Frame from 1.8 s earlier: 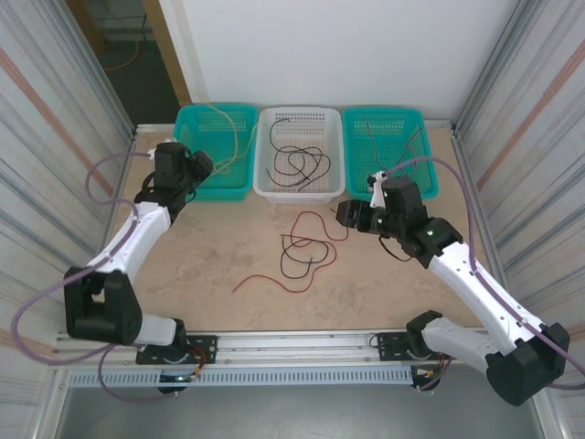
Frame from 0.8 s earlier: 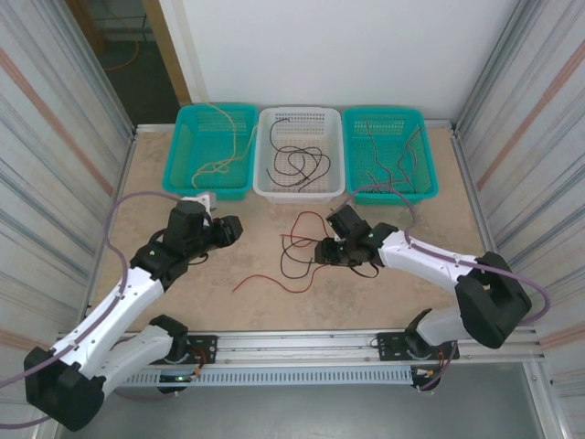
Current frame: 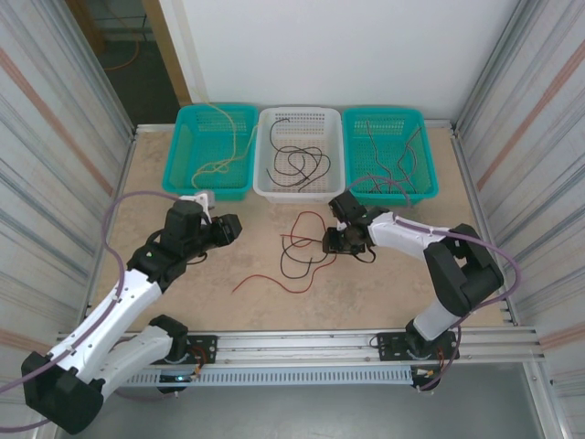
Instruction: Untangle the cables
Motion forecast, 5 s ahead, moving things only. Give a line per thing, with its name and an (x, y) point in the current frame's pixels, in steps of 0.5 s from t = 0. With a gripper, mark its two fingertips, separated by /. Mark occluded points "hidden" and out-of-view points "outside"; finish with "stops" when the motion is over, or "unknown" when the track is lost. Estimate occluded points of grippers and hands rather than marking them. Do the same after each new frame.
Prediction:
long red cable: (294, 266) (294, 266) (286, 255) (287, 235) (292, 217) (289, 209) (287, 202) (280, 202) (273, 201) (277, 201) (298, 179)
robot's left gripper: (228, 224)/(239, 221) (228, 225)/(239, 222) (228, 224)/(240, 221) (247, 222)/(260, 220) (273, 223)/(286, 227) (280, 218)/(290, 224) (290, 220)/(291, 220) (282, 209)/(282, 209) (277, 203)/(278, 203) (282, 202)/(282, 202) (265, 205)/(276, 203)
robot's right gripper: (328, 247)/(339, 247) (328, 248)/(336, 248) (324, 242)/(325, 242) (322, 217)/(322, 217) (319, 185)/(319, 185) (315, 183)/(315, 183) (312, 180)/(312, 180) (305, 183)/(321, 181) (283, 227)/(300, 220) (282, 222)/(287, 220) (301, 195)/(302, 195)

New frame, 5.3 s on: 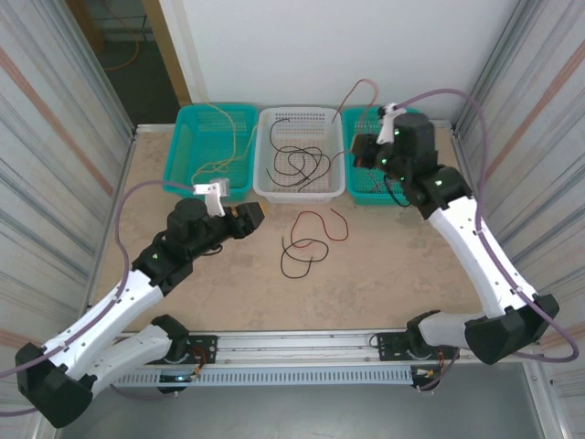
long red cable: (352, 117) (388, 145) (378, 158) (381, 160) stops
black cable: (302, 257) (302, 257) (302, 257) (302, 257) (302, 257) (302, 257) (301, 257) (300, 253) (305, 230) (310, 204) (305, 192)
robot's left gripper: (251, 208)/(264, 207) (254, 219)/(267, 217) (259, 226)/(272, 224) (257, 234)/(268, 232) (252, 232)/(263, 230) (244, 227)/(254, 225) (244, 228)/(253, 226) (244, 227)/(253, 225) (270, 233)/(279, 233) (278, 224)/(291, 229) (280, 216)/(294, 222)
robot's right gripper: (356, 140)/(356, 140) (396, 131)/(397, 131) (387, 149)/(398, 153) (349, 184)/(360, 186) (298, 252)/(311, 249) (288, 262)/(298, 259) (288, 260)/(297, 256) (293, 251)/(293, 250) (301, 212)/(302, 212) (315, 181)/(315, 181) (311, 172)/(311, 172)

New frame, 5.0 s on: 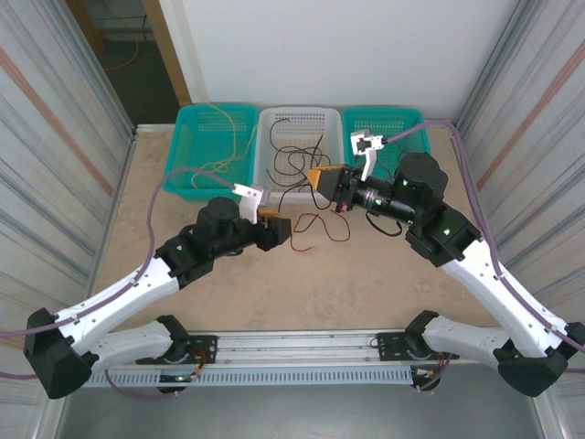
black cable: (305, 192) (304, 196) (304, 195) (301, 195) (282, 196) (276, 200) (274, 196) (278, 185) (277, 161) (293, 168) (295, 174)
robot's left gripper: (280, 216)/(294, 222) (266, 207)/(277, 209) (273, 210)/(283, 212) (280, 211)/(280, 211) (257, 200)/(258, 200) (254, 198)/(254, 198) (254, 196)/(255, 196) (258, 187)/(258, 187) (256, 159)/(257, 159) (270, 125)/(290, 120) (252, 156)/(269, 153)
robot's right gripper: (311, 172)/(311, 172) (310, 172)/(311, 172) (310, 170)/(310, 170) (307, 175)/(307, 175) (319, 210)/(334, 201) (296, 214)/(316, 211) (279, 214)/(297, 213) (287, 217)/(302, 219) (326, 215)/(343, 220) (339, 225)/(357, 229) (314, 243)/(332, 243)

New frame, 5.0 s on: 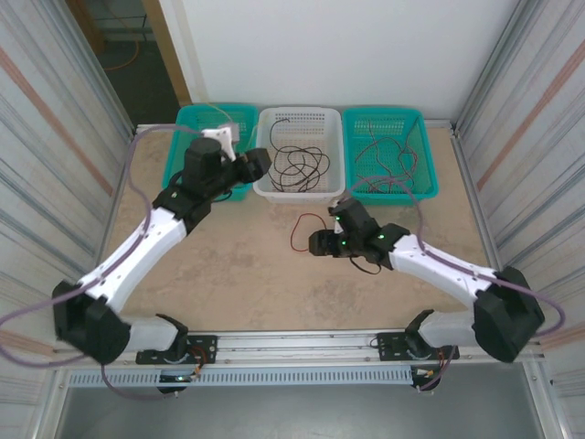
short red cable: (319, 230) (319, 230) (319, 230) (319, 230) hidden hidden hidden (320, 236) (305, 236) (286, 237) (288, 229)
robot's left gripper: (251, 157)/(268, 154) (217, 218)/(231, 215) (218, 220)/(230, 217) (219, 220)/(231, 217) (220, 218)/(232, 216) (221, 218)/(232, 216) (221, 218)/(232, 215) (221, 218)/(232, 215) (235, 224)/(245, 220) (268, 225)/(278, 225) (288, 222)/(299, 226)
robot's right gripper: (313, 244)/(331, 243) (299, 247)/(314, 242) (299, 247)/(310, 242) (295, 253)/(306, 247) (295, 258)/(305, 253) (292, 264)/(304, 257) (290, 271)/(302, 263) (296, 272)/(301, 268) (289, 252)/(289, 252) (285, 228)/(285, 228) (287, 205)/(288, 204)

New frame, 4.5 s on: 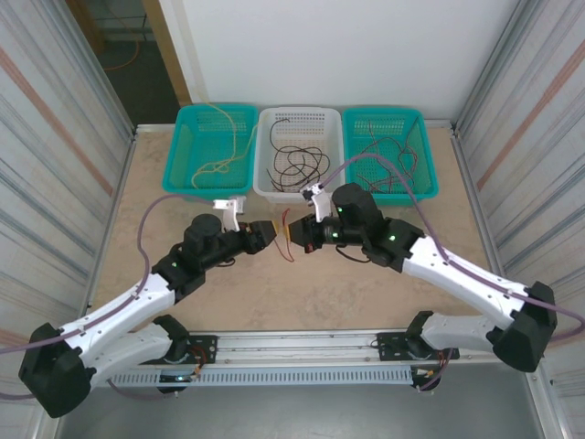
short red cable: (286, 237) (288, 229) (289, 221) (288, 217) (284, 221) (280, 225) (278, 228) (277, 231) (278, 231) (282, 217) (264, 224)
robot's left gripper: (268, 225)/(278, 225) (288, 222)/(299, 226) (291, 212)/(301, 218) (298, 212)/(298, 212) (291, 200)/(292, 200) (303, 216)/(303, 217) (303, 224)/(303, 224) (303, 226)/(303, 226) (304, 225)/(303, 226) (278, 207)/(279, 208) (262, 210)/(262, 210)
robot's right gripper: (285, 229)/(285, 228) (287, 205)/(288, 205) (286, 206)/(287, 206) (286, 207)/(286, 206) (338, 190)/(355, 187) (303, 216)/(314, 217) (284, 230)/(291, 230) (286, 228)/(288, 228) (285, 226)/(286, 226) (332, 191)/(332, 192) (357, 172)/(357, 172)

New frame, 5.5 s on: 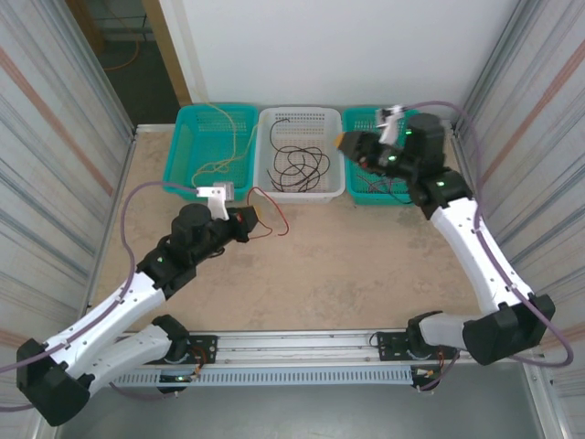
short red cable: (265, 215) (264, 212) (263, 211) (295, 201) (335, 189) (374, 176) (384, 173) stops
robot's left gripper: (257, 208)/(258, 208) (252, 207)/(253, 207) (252, 208)/(253, 208) (253, 210)/(264, 211) (237, 207)/(255, 206) (225, 210)/(245, 208) (178, 195)/(215, 189) (151, 229)/(183, 221) (156, 214)/(188, 207) (172, 207)/(203, 205) (175, 206)/(206, 205)
robot's right gripper: (336, 141)/(343, 147) (285, 205)/(297, 203) (285, 209)/(286, 209) (314, 162)/(314, 162) (400, 99)/(400, 99) (392, 137)/(406, 144) (394, 161)/(424, 171) (419, 209)/(449, 227) (404, 204)/(435, 213) (395, 203)/(425, 208) (394, 203)/(424, 208)

